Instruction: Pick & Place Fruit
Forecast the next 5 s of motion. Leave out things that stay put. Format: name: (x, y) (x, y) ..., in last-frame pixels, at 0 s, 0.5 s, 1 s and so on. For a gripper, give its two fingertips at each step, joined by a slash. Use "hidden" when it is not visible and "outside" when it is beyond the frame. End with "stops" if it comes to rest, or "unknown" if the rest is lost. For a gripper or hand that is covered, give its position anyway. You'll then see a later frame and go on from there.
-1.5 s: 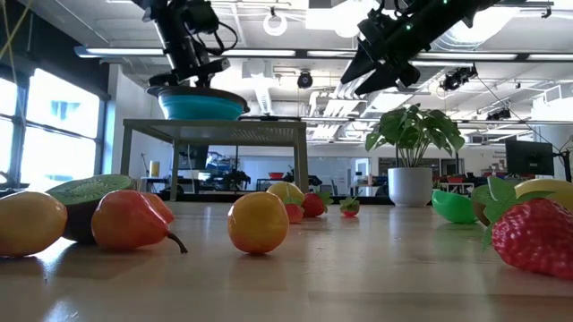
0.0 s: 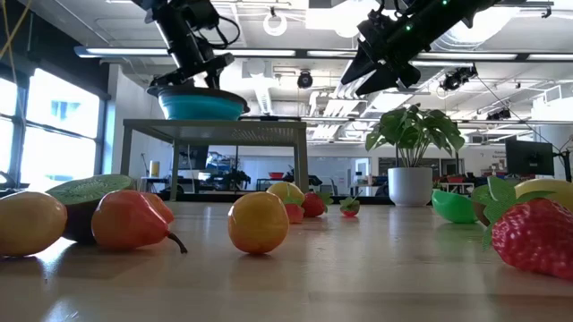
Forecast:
robot's left gripper: (203, 107)/(219, 103) (208, 89)/(219, 86) (221, 74)/(227, 71) (231, 66)/(236, 63) (239, 58)/(245, 53) (250, 37)/(256, 32) (237, 29)/(241, 22) (227, 17)/(228, 14) (224, 26)/(224, 25) (224, 11)/(225, 10) (209, 7)/(209, 7)
robot's right gripper: (344, 82)/(358, 92) (344, 82)/(357, 92) (344, 82)/(357, 92) (344, 82)/(357, 92) (342, 79)/(355, 92) (340, 74)/(350, 89) (340, 74)/(351, 90) (330, 49)/(339, 73) (330, 32)/(336, 62) (354, 50)/(358, 81) outside/(325, 25)

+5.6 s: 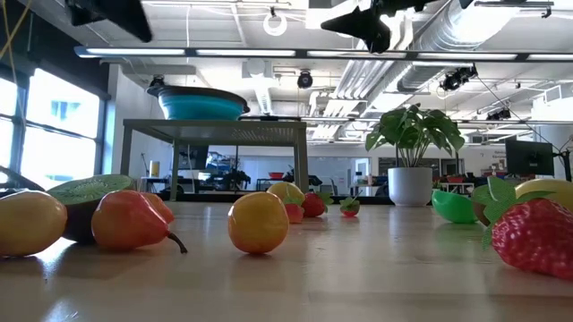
robot's left gripper: (152, 40)/(152, 40) (123, 45)/(123, 45) (105, 53)/(98, 36) (127, 57)/(117, 19) (116, 110)/(100, 96) (113, 166)/(96, 168) (126, 170)/(106, 171) (119, 190)/(99, 186) (128, 193)/(114, 191) (128, 205)/(120, 202) (114, 217)/(110, 218)

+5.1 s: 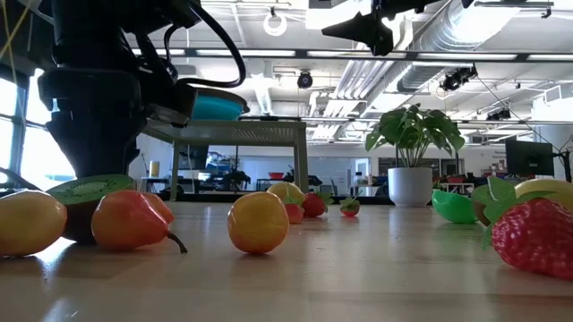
small peach-colored fruit: hidden hidden hidden hidden (112, 124) hidden hidden hidden (233, 4) (207, 50) (208, 78)
robot's left gripper: (114, 217)/(110, 218) (122, 216)/(121, 215) (117, 217)/(115, 216) (102, 217)/(98, 215) (116, 155)/(113, 145) (181, 52)/(183, 32) outside outside (232, 10)/(242, 5) (202, 53)/(212, 51) (207, 84)/(218, 83)
robot's right gripper: (318, 0)/(323, 31) (318, 0)/(323, 31) (318, 0)/(323, 31) (318, 0)/(323, 31) (318, 0)/(323, 31) (318, 5)/(324, 34) (318, 6)/(325, 35) outside/(322, 28) outside/(319, 17) stops

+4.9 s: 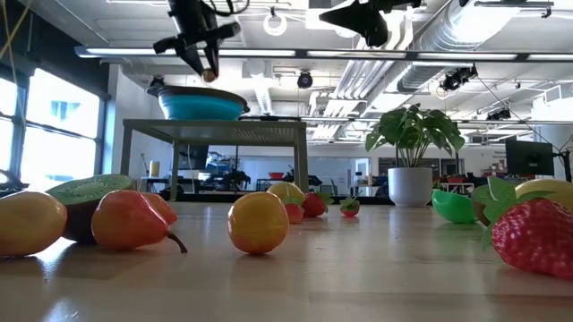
small peach-colored fruit: (209, 75) (207, 89) hidden hidden hidden hidden hidden hidden hidden hidden hidden
robot's left gripper: (206, 78)/(216, 76) (204, 93)/(215, 92) (201, 93)/(214, 92) (201, 92)/(216, 92) (213, 92)/(216, 91) (230, 87)/(231, 87) (236, 85)/(236, 85) (260, 68)/(260, 67) (282, 38)/(282, 38) (272, 34)/(272, 34) outside

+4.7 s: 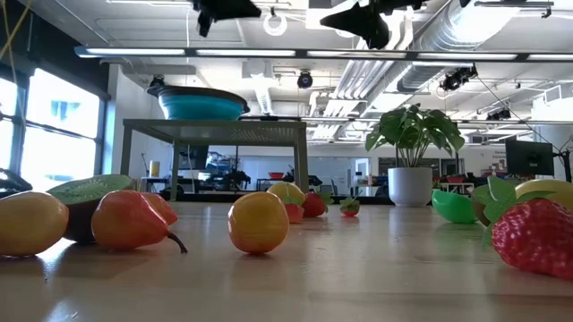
robot's left gripper: (261, 16)/(261, 16) outside outside outside outside outside (201, 0)/outside (202, 4)/(202, 4) stops
robot's right gripper: outside/(320, 21) outside/(320, 20) outside/(320, 8) outside outside outside outside outside outside stops

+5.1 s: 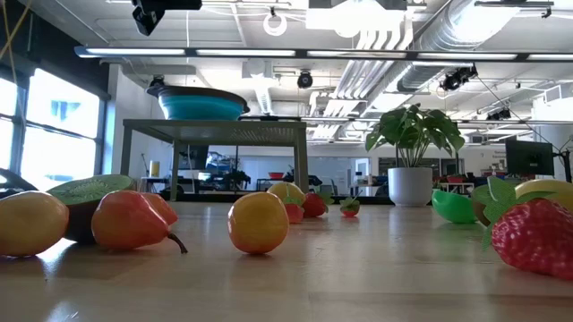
robot's left gripper: (202, 5)/(202, 4) (202, 5)/(202, 4) outside (184, 24)/(184, 24) (164, 59)/(164, 59) (127, 101)/(127, 101) (145, 99)/(145, 99) (144, 111)/(156, 88) (153, 122)/(176, 98) (123, 179)/(142, 170) (131, 195)/(155, 188)

